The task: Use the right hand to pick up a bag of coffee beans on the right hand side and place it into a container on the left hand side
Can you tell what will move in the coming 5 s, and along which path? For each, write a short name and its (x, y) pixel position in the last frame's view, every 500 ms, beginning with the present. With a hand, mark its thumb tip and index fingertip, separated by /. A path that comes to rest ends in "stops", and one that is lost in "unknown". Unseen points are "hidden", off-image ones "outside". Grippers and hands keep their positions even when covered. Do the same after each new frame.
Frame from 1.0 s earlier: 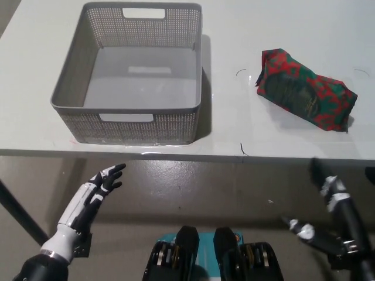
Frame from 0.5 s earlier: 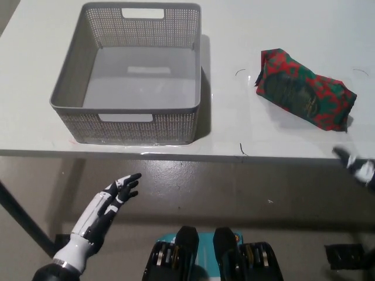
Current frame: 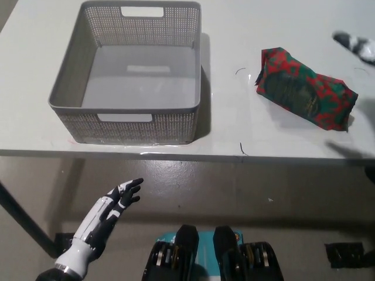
red and green coffee bag: (305, 91) (305, 91) (305, 91) (305, 91) (305, 91) (306, 92) (303, 90) (302, 83) (304, 78) hidden (120, 6)
left robot hand: (139, 198)/(142, 180) (140, 215)/(143, 197) (141, 215)/(144, 198) (141, 215)/(144, 198) (142, 214)/(145, 197) (140, 212)/(144, 195) (139, 208)/(143, 191) (139, 209)/(142, 193) (139, 213)/(142, 196) (140, 214)/(144, 197) (141, 216)/(145, 199)
right robot hand: (334, 36)/(374, 0) (294, 10)/(331, 0) (295, 26)/(319, 0) (301, 49)/(315, 16) (306, 69)/(311, 45) (302, 95)/(311, 69) (302, 101)/(312, 75) (304, 93)/(315, 64) (289, 69)/(303, 46) (248, 20)/(265, 13) (163, 0)/(179, 0)

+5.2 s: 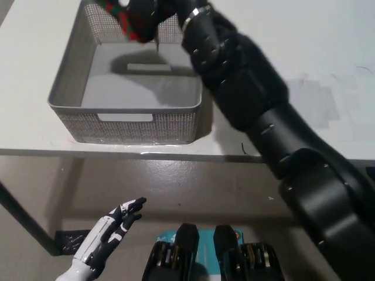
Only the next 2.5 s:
red and green coffee bag: (120, 6) (127, 55) (135, 83) stops
left robot hand: (141, 216)/(146, 200) (142, 218)/(148, 201) (144, 224)/(150, 208) (143, 228)/(150, 212) (139, 216)/(145, 200) (134, 207)/(138, 191)
right robot hand: (117, 0)/(132, 0) (119, 23)/(134, 0) (144, 30)/(166, 0) (237, 7)/(275, 0) (315, 111)/(359, 51) (300, 230)/(330, 172)

